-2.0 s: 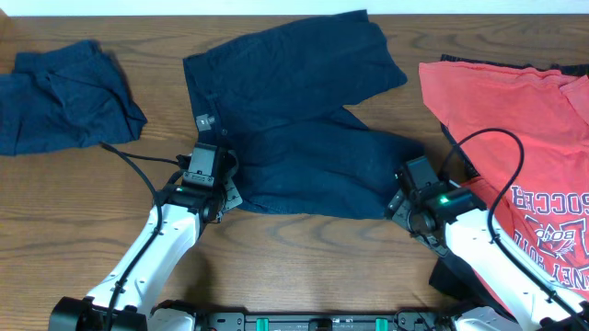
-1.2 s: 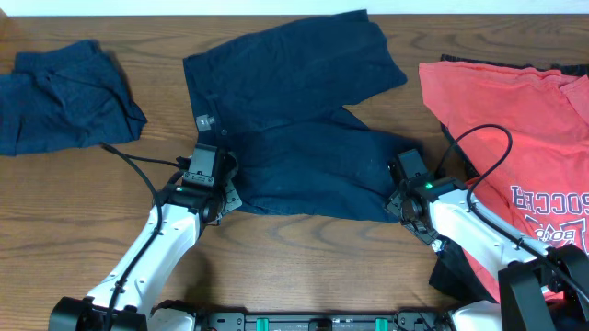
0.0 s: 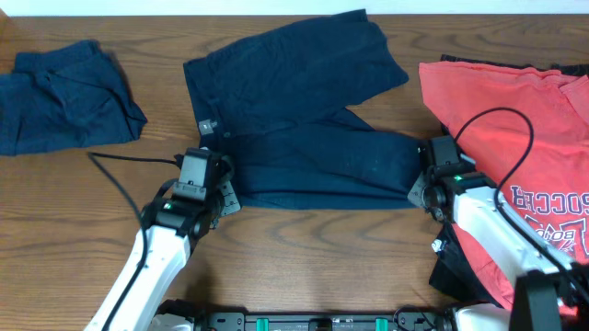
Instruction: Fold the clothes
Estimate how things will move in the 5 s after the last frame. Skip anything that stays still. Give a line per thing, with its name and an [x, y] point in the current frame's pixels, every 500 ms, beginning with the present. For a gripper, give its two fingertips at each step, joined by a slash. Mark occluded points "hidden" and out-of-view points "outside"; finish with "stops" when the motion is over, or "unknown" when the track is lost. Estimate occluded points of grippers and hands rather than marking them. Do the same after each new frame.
navy blue shorts: [303, 119] [305, 120] [307, 123] [310, 129] [316, 135] [306, 136] [309, 127] [305, 123] [301, 114] [292, 109] [282, 104]
robot's left gripper: [222, 195]/[223, 194] [222, 204]/[223, 204] [233, 188]/[234, 188] [249, 177]/[250, 177] [245, 181]/[246, 181] [234, 183]/[236, 183] [206, 148]/[208, 147] [204, 145]/[205, 145] [192, 118]/[193, 117] [180, 106]/[181, 106] [184, 91]/[186, 91]
robot's right gripper: [434, 199]/[434, 199] [452, 176]/[452, 176] [462, 166]/[462, 166] [468, 142]/[468, 142] [476, 145]/[476, 145] [442, 160]/[442, 160] [449, 103]/[449, 103] [416, 100]/[416, 100] [417, 54]/[417, 54] [398, 54]/[398, 54] [394, 40]/[394, 40]

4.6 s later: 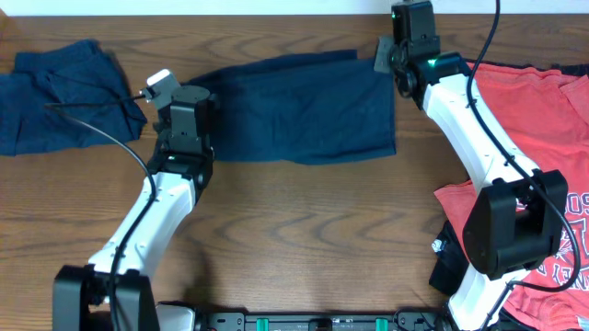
navy blue shorts: [291, 109] [280, 103] [270, 97] [265, 97] [261, 97] [260, 98] [264, 107] [275, 126] [288, 145] [291, 146] [296, 144]
robot's left gripper: [179, 100]/[180, 100] [184, 90]/[185, 89] [152, 98]/[171, 88] [144, 105]/[182, 85] [160, 121]/[198, 105] [188, 126]/[198, 122] [197, 142]/[198, 142] [212, 163]/[213, 163] [233, 185]/[234, 185] [229, 180]/[252, 175] [229, 179]/[252, 174]
robot's right gripper: [397, 47]/[397, 47] [390, 46]/[390, 46] [347, 53]/[371, 52] [337, 68]/[377, 64] [310, 112]/[349, 105] [338, 125]/[338, 125] [339, 133]/[339, 133] [350, 161]/[350, 161] [359, 183]/[359, 183] [360, 179]/[360, 179] [394, 164]/[394, 164]

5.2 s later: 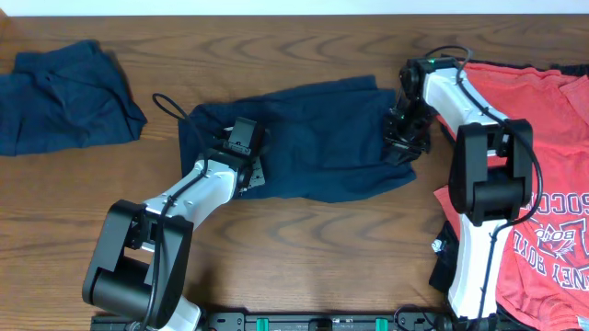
navy blue shorts: [298, 143] [298, 143] [298, 144] [296, 145] [295, 146] [294, 147] [297, 147] [317, 147] [335, 145] [350, 143] [344, 145]
robot's left gripper: [229, 179]/[252, 174] [229, 179]/[252, 174] [226, 179]/[262, 171] [225, 177]/[265, 169] [222, 162]/[264, 151] [222, 160]/[264, 150] [223, 165]/[265, 155] [230, 181]/[270, 171] [234, 178]/[273, 168] [245, 175]/[261, 171] [253, 181]/[254, 181]
robot's right gripper: [387, 162]/[397, 164] [380, 96]/[422, 102] [396, 128]/[434, 141] [387, 154]/[417, 167] [374, 157]/[396, 171] [367, 149]/[376, 154] [370, 154]/[370, 154] [395, 155]/[395, 155] [422, 145]/[422, 145] [435, 131]/[435, 131] [423, 123]/[423, 123]

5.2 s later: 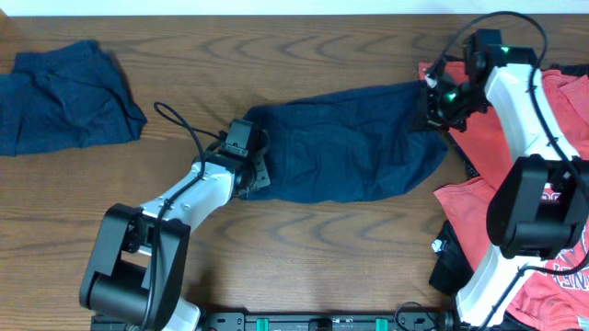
navy blue shorts: [342, 146] [322, 149] [311, 145] [307, 146] [301, 150] [298, 152] [297, 153] [297, 153] [296, 155] [288, 163] [282, 171]
robot's left gripper: [254, 179]/[255, 179] [254, 177]/[255, 177] [254, 177]/[255, 177] [254, 177]/[255, 177] [244, 176]/[268, 170] [236, 175]/[265, 165] [234, 176]/[262, 166] [219, 168]/[252, 156] [181, 160]/[217, 143] [142, 158]/[179, 134] [142, 158]/[179, 134]
robot's right gripper: [410, 127]/[410, 127] [362, 113]/[362, 113] [322, 137]/[322, 137] [311, 145]/[311, 145] [311, 145]/[311, 145] [311, 145]/[311, 145] [312, 145]/[312, 145] [312, 144]/[312, 144] [311, 145]/[311, 145] [289, 162]/[289, 162] [273, 180]/[282, 172]

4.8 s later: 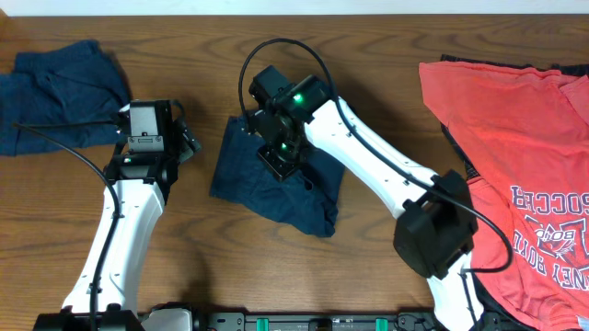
robot's left gripper: [142, 158]/[179, 134] [142, 159]/[179, 135] [141, 161]/[179, 137] [135, 162]/[174, 137] [83, 186]/[117, 151] [59, 212]/[87, 173] [68, 213]/[95, 175] [68, 213]/[96, 175] [76, 209]/[102, 171] [87, 203]/[113, 165] [168, 176]/[196, 151]
robot's right gripper: [277, 173]/[277, 173] [257, 186]/[289, 161] [247, 188]/[270, 166] [224, 213]/[245, 184] [242, 191]/[266, 164] [280, 159]/[287, 154] [303, 162]/[308, 159] [272, 208]/[283, 199] [264, 208]/[297, 184] [323, 147]/[364, 142] [343, 112]/[387, 110]

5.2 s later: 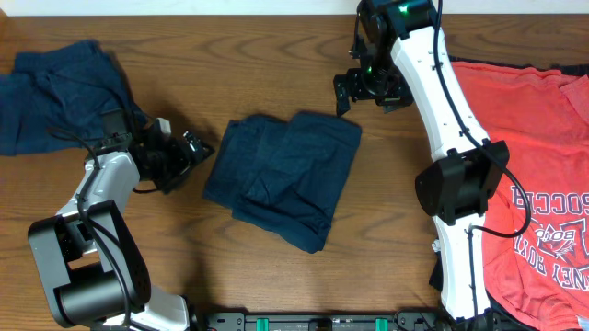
navy blue shorts: [283, 178] [284, 178] [290, 179] [317, 182] [321, 183] [320, 183] [316, 183] [308, 182] [274, 173] stops
robot's left gripper: [187, 171]/[213, 148] [207, 178]/[227, 155] [225, 169]/[245, 149] [264, 172]/[289, 161] [243, 160]/[269, 146] [169, 152]/[190, 128] [154, 155]/[170, 129] [177, 159]/[183, 133] [175, 158]/[182, 132] [177, 162]/[183, 134] [178, 172]/[189, 144]
robot's right gripper: [340, 113]/[384, 111] [324, 122]/[367, 115] [322, 116]/[365, 106] [311, 121]/[355, 111] [350, 132]/[395, 131] [378, 167]/[383, 167] [356, 196]/[356, 196] [313, 184]/[313, 184] [277, 174]/[277, 174] [257, 154]/[266, 144] [256, 147]/[287, 115]

